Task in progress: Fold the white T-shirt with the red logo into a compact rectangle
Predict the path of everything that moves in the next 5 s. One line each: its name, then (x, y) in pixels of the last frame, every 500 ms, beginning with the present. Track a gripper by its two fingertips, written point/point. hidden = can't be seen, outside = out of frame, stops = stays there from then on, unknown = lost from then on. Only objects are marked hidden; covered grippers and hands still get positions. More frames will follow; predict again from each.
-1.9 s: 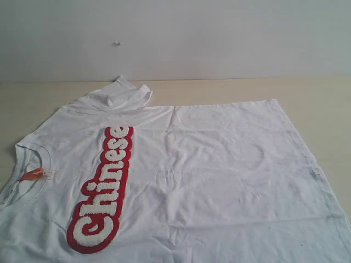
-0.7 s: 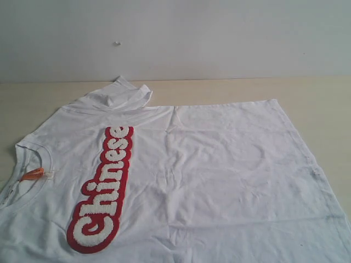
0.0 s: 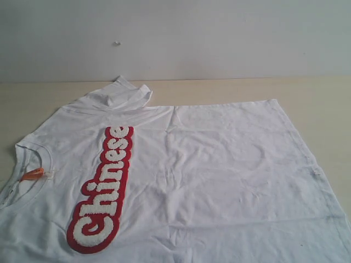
robot's left gripper: outside outside (15, 128)/(16, 128) (36, 158)/(40, 173) (20, 146)/(10, 176) (22, 137)/(18, 166) (29, 142)/(26, 171) (21, 155)/(10, 184) (20, 149)/(15, 178) (24, 137)/(15, 183) (26, 142)/(11, 189)
robot's right gripper: outside (321, 55)/(321, 55) (311, 61)/(311, 61) (308, 71)/(308, 71) (286, 111)/(303, 97) (277, 113)/(296, 101) (277, 109)/(296, 98) stops

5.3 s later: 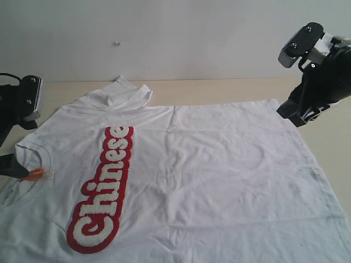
robot's left gripper: (34, 130)/(23, 177) (25, 147)/(11, 192) (26, 156)/(5, 194) (29, 161)/(6, 199) (30, 169)/(7, 205) (25, 166)/(2, 203) (23, 168)/outside stops
robot's right gripper: (279, 114)/(293, 97) (281, 132)/(285, 110) (282, 151)/(281, 128) (301, 184)/(294, 161) (301, 184)/(294, 162) (301, 184)/(294, 162) (298, 184)/(292, 162) (294, 184)/(289, 162) (294, 183)/(289, 161) (286, 180)/(286, 158) (296, 183)/(292, 139)

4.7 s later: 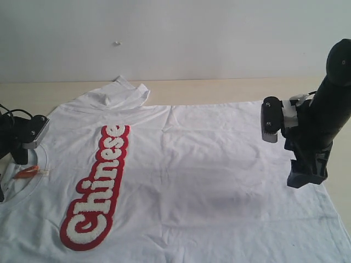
robot's right gripper: (291, 185)/(289, 150) (289, 166)/(290, 123) (316, 169)/(305, 131) (311, 179)/(296, 142) (311, 184)/(296, 147) (309, 184)/(303, 148) (311, 185)/(296, 149) stops

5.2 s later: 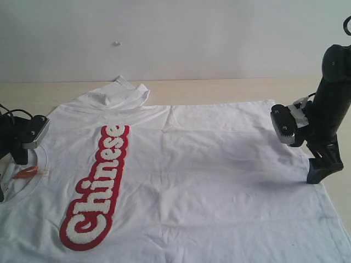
robot's left gripper: (23, 168)/outside (23, 168)/outside (23, 168)/outside (23, 168)/outside (23, 168)/outside (23, 168)/outside (23, 168)/outside (23, 168)/outside (23, 168)/outside (24, 168)/(2, 202) (15, 181)/(14, 183)
robot's right gripper: (311, 185)/(295, 149) (286, 166)/(287, 157) (290, 167)/(292, 158) (298, 169)/(298, 161) (308, 170)/(308, 168) stops

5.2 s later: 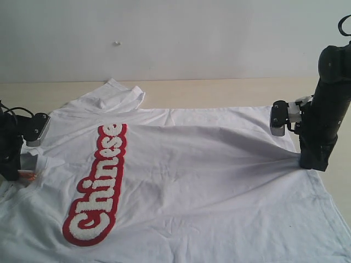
white T-shirt with red logo: (169, 184) (169, 184) (169, 184) (160, 126) (151, 68) (151, 55) (151, 56) (154, 119) (144, 113) (169, 113) (171, 111)
robot's left gripper: (15, 181)/(14, 183) (15, 181)/(14, 183) (7, 174)/(6, 176) outside outside outside outside outside (5, 60)/(5, 63) outside/(12, 58) (26, 62)/(27, 62)
robot's right gripper: (307, 170)/(307, 168) (307, 170)/(307, 168) (310, 159)/(310, 157) (331, 69)/(332, 66) outside outside outside outside (292, 68)/(293, 66) (287, 58)/(289, 56) (288, 54)/(290, 52)

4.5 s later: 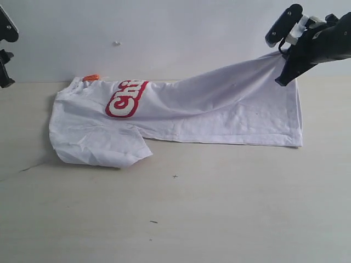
white T-shirt with red logo: (169, 113) (171, 111) (163, 117) (162, 118) (160, 124) (149, 142) (134, 159) stops
robot's left gripper: outside/(12, 58) (26, 62)/(27, 62) (27, 64)/(27, 65) (65, 113)/(65, 113) (83, 155)/(83, 155) (50, 199)/(50, 200) (39, 189)/(39, 189) (50, 204)/(50, 205) (88, 224)/(97, 250) (97, 219)/(105, 239) (83, 196)/(83, 198)
robot's right gripper: (287, 58)/(289, 56) (288, 54)/(290, 52) (279, 44)/(301, 29) (282, 90)/(282, 89) (277, 127)/(278, 127) (281, 147)/(281, 147) (276, 140)/(276, 140) (275, 145)/(275, 145) (276, 148)/(276, 148) (274, 148)/(274, 148) (273, 147)/(274, 147)

